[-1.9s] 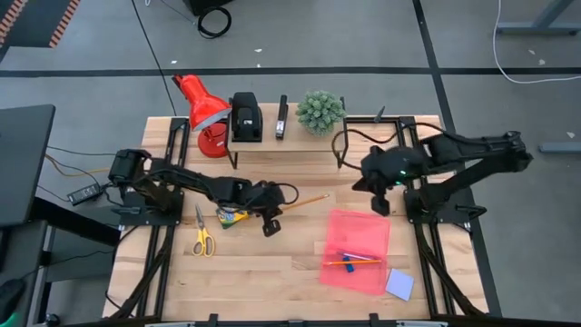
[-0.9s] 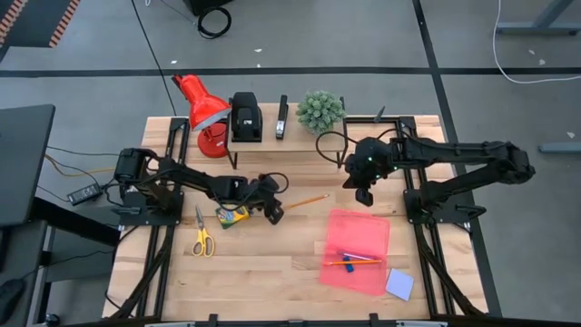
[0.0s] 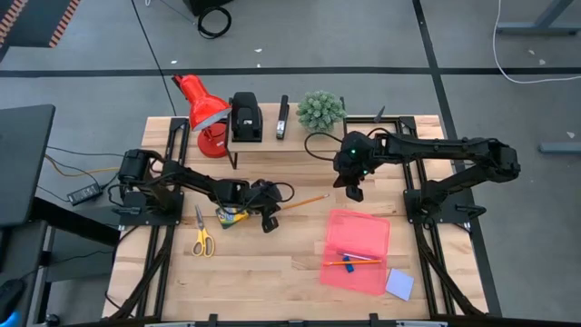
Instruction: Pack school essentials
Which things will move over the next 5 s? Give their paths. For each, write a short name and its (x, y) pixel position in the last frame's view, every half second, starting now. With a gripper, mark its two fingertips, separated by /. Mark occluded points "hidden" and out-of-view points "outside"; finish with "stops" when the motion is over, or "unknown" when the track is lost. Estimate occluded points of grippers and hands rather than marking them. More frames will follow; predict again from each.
robot's right gripper: (333, 187)/(333, 187) (333, 187)/(333, 187) (333, 187)/(333, 187) (334, 187)/(334, 187) (334, 187)/(334, 187) (334, 187)/(334, 187) (334, 187)/(334, 187) (331, 194)/(331, 194) (329, 201)/(328, 197) (328, 201)/(328, 196) (322, 198)/(321, 193)

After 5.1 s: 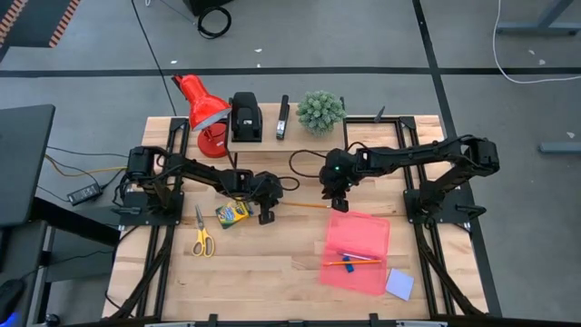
robot's right gripper: (323, 200)/(323, 195) (329, 210)/(329, 205) (328, 209)/(328, 204) (328, 200)/(327, 194) (331, 201)/(331, 193) (331, 202)/(331, 195) (329, 201)/(329, 195) stops

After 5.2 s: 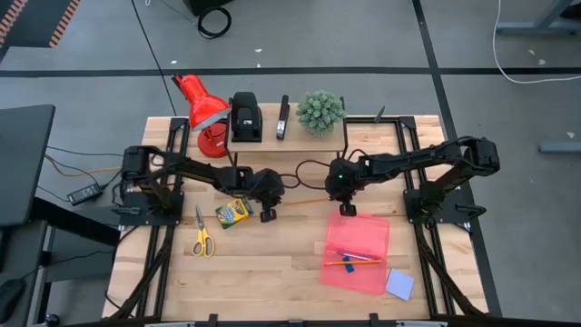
orange pencil: (305, 202) (323, 222) (340, 243) (354, 260) (353, 265) (354, 270) stops
robot's left gripper: (281, 198)/(281, 202) (280, 180)/(281, 185) (280, 198)/(281, 203) (277, 214)/(277, 219) (270, 221)/(270, 225) (270, 221)/(270, 225) (267, 219)/(268, 223) (240, 211)/(247, 223) (236, 213)/(246, 222) (244, 215)/(253, 222) (250, 216)/(259, 223)
robot's right gripper: (331, 200)/(331, 199) (347, 202)/(347, 201) (371, 236)/(371, 234) (383, 255)/(382, 253) (382, 260)/(381, 259) (380, 262)/(379, 260) (380, 265)/(379, 258) (374, 257)/(374, 250) (373, 257)/(375, 252) (398, 273)/(403, 264) (370, 260)/(372, 248)

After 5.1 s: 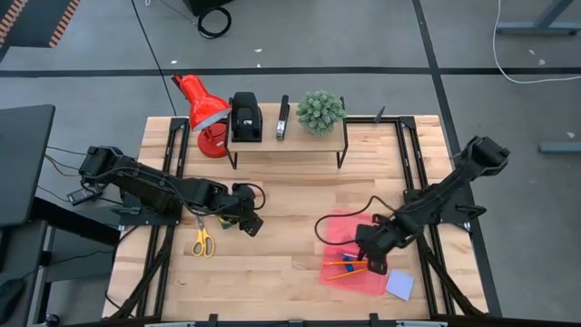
orange pencil: (353, 272) (353, 272) (346, 267) (336, 262) (316, 258) (313, 258) (312, 263) stops
orange pencil: (353, 263) (353, 263) (344, 257) (333, 252) (313, 249) (309, 251) stops
pink plastic pencil case: (355, 252) (355, 252) (346, 248) (335, 244) (313, 240) (310, 239) (310, 243) stops
blue eraser: (348, 263) (348, 263) (340, 258) (329, 253) (308, 251) (304, 252) stops
purple and white pen: (358, 256) (358, 256) (350, 252) (339, 248) (319, 244) (315, 245) stops
robot's left gripper: (251, 216)/(259, 223) (251, 217)/(259, 223) (251, 219)/(259, 224) (251, 221)/(258, 226) (250, 225)/(257, 231) (248, 233)/(255, 239) (250, 231)/(256, 237) (250, 232)/(256, 238) (253, 234)/(260, 238) (260, 231)/(267, 233) (268, 225)/(275, 227)
robot's right gripper: (367, 257)/(368, 246) (354, 252)/(356, 242) (351, 253)/(351, 247) (331, 239)/(331, 237) (309, 239)/(309, 238) (307, 241)/(307, 237) (311, 235)/(312, 225) (343, 237)/(344, 226) (384, 272)/(387, 262) (402, 284)/(406, 271) (400, 275)/(405, 264)

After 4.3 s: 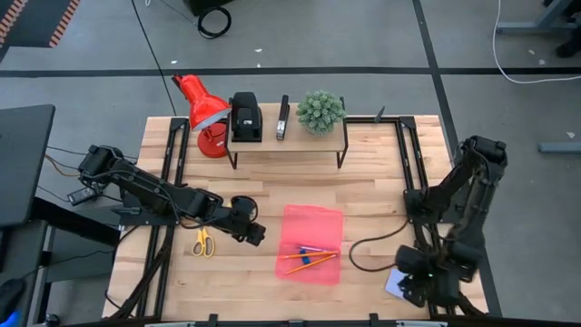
lavender sticky note pad: (399, 284) (399, 284) (399, 284) (399, 284) (399, 284) (385, 275) (365, 259) stops
robot's left gripper: (257, 235)/(264, 238) (268, 224)/(275, 226) (268, 224)/(275, 226) (268, 231)/(274, 234) (268, 232)/(274, 234) (268, 230)/(275, 232) (269, 229)/(275, 231) (268, 232)/(274, 234) stops
robot's right gripper: (399, 285)/(402, 272) (406, 285)/(411, 274) (395, 279)/(398, 267) (395, 277)/(392, 263) (395, 277)/(391, 263) (378, 262)/(376, 249) (363, 248)/(363, 235) (362, 251)/(362, 237) (370, 258)/(362, 246) stops

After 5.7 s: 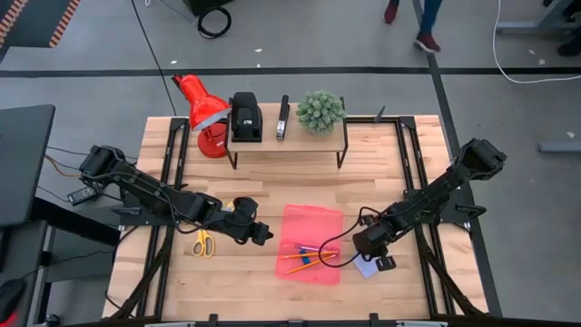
lavender sticky note pad: (367, 263) (367, 263) (367, 263) (367, 263) (367, 263) (366, 261) (364, 255) (363, 251) stops
robot's right gripper: (368, 255)/(367, 250) (376, 259)/(376, 258) (375, 263)/(375, 260) (376, 271)/(371, 256) (378, 271)/(372, 256) (378, 272)/(372, 257) (371, 265)/(368, 254) (370, 260)/(369, 258) (370, 262)/(370, 262) (366, 264)/(365, 259) (359, 268)/(356, 254)

